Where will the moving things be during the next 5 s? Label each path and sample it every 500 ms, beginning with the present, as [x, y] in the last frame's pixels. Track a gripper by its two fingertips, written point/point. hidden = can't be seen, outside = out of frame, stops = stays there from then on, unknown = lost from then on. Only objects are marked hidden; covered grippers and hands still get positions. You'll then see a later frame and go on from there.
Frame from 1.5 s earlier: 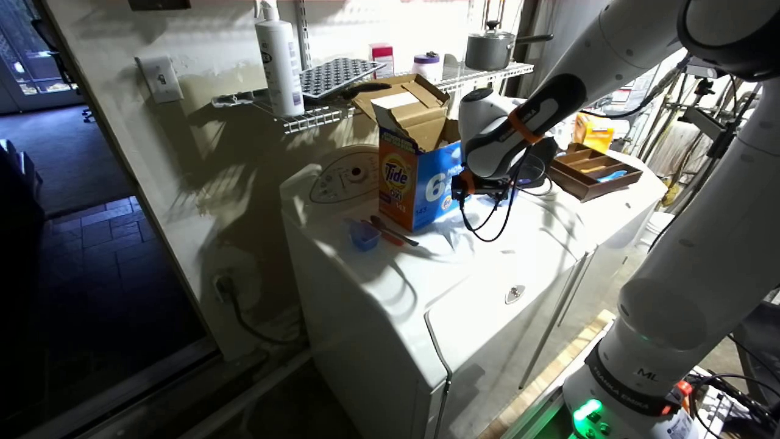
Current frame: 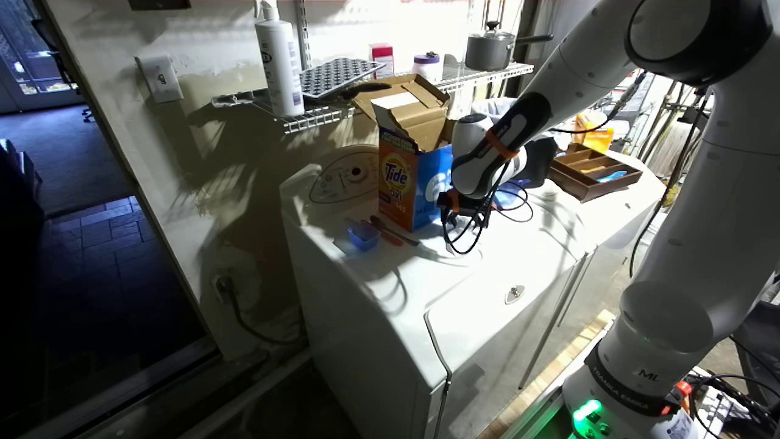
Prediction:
white dryer sheet: [462, 243] [464, 241] [467, 240] [471, 234] [475, 226] [476, 218] [481, 211] [493, 194] [502, 165] [510, 135] [518, 104]
gripper: [470, 234]/[456, 232] [469, 233]/[469, 233] [477, 229]/[477, 229] [486, 222]/[486, 222] [491, 209]/[491, 209] [491, 194]/[491, 194] [489, 187]/[489, 187] [498, 166]/[498, 166] [511, 127]/[511, 127] [516, 90]/[516, 90] [521, 81]/[521, 81]

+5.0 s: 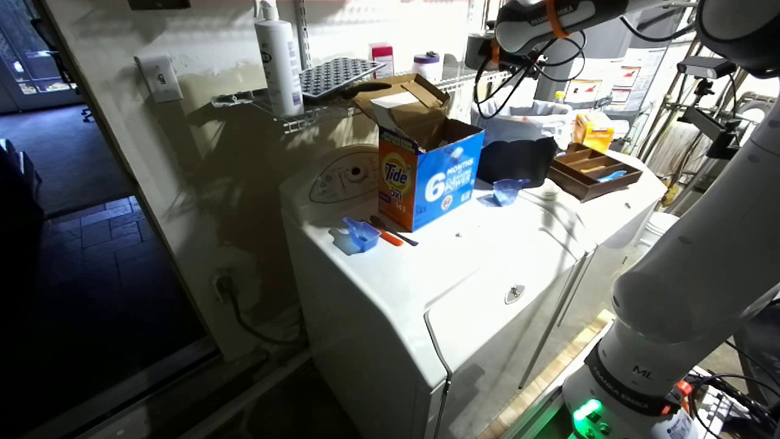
gripper: [521, 81]/[521, 81] [537, 77]/[537, 77] [541, 85]/[541, 85] [541, 90]/[532, 83] [541, 81]/[524, 66] [538, 77]/[521, 63] [534, 87]/[517, 73] [540, 88]/[523, 74] [548, 80]/[529, 67] stops

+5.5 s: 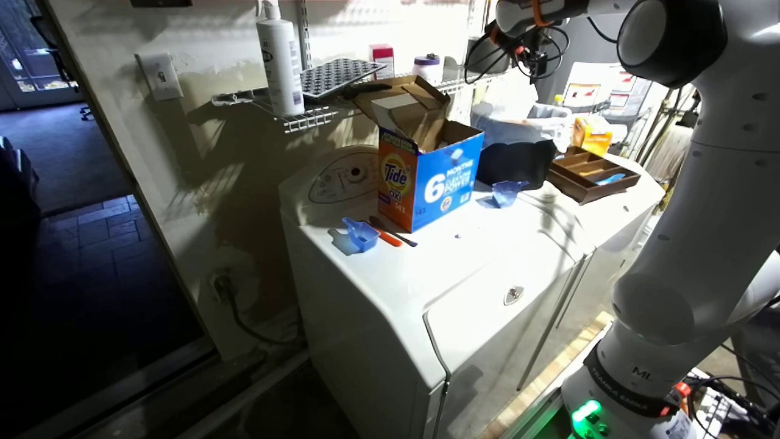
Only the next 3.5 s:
white dryer sheet: [507, 94] [513, 119] [511, 115] [502, 114] [498, 115] [503, 118] stops
gripper: [532, 79]/[516, 64] [539, 124]/[520, 116] [539, 125]/[519, 116] [520, 108]/[502, 94] [522, 128]/[504, 120] [558, 116]/[539, 107] [556, 104]/[537, 91] [544, 85]/[521, 74]

